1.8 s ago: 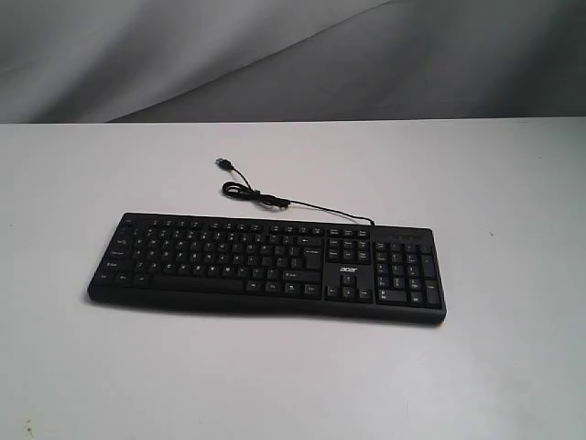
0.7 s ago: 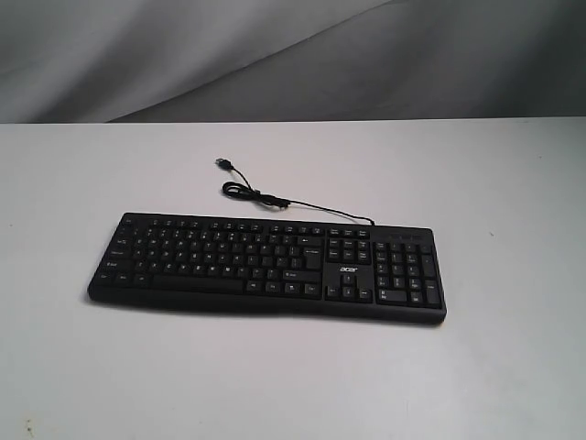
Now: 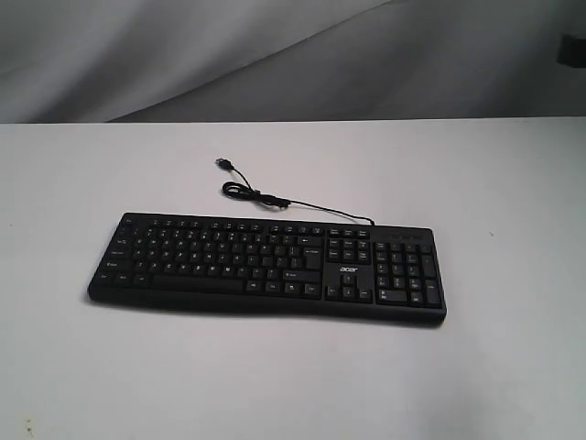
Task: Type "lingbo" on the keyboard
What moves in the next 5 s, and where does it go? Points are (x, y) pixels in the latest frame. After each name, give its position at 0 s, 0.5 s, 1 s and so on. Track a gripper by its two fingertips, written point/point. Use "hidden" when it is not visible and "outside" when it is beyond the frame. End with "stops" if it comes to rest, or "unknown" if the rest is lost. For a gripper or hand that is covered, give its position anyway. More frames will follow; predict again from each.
robot's right gripper: outside (425, 133)/(425, 133) (245, 229)/(245, 229) (238, 251)/(238, 251) (245, 257)/(245, 257) (245, 260)/(245, 260) (227, 239)/(227, 239) (228, 242)/(228, 242) (231, 245)/(231, 245) (232, 247)/(232, 247) (209, 254)/(209, 254)

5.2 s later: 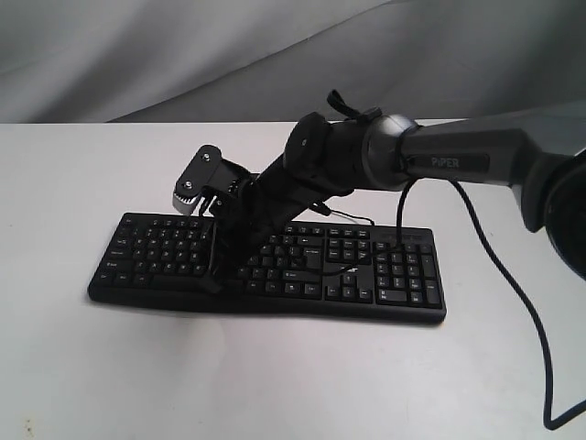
robot's right gripper: (205, 258)/(205, 258) (208, 267)/(208, 267) (208, 269)/(208, 269) (190, 242)/(190, 242) (189, 246)/(189, 246) (191, 251)/(191, 251) (191, 254)/(191, 254) (189, 256)/(189, 256) (192, 261)/(192, 261) (194, 265)/(194, 265) (195, 269)/(195, 269)

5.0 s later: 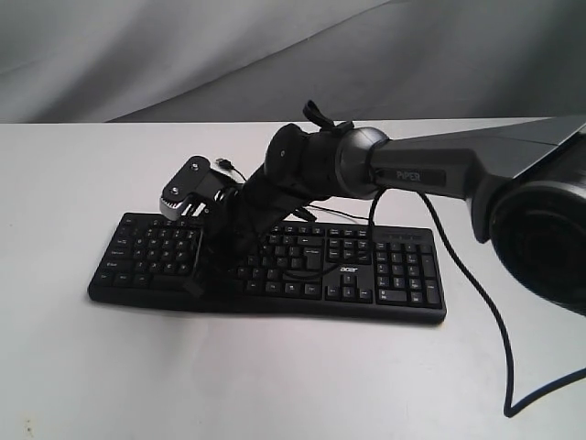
robot's right gripper: (195, 269)/(195, 269) (203, 240)/(203, 240) (247, 242)/(247, 242) (247, 244)/(247, 244) (244, 241)/(244, 241) (247, 244)/(247, 244) (242, 233)/(242, 233) (235, 175)/(235, 175) outside outside outside

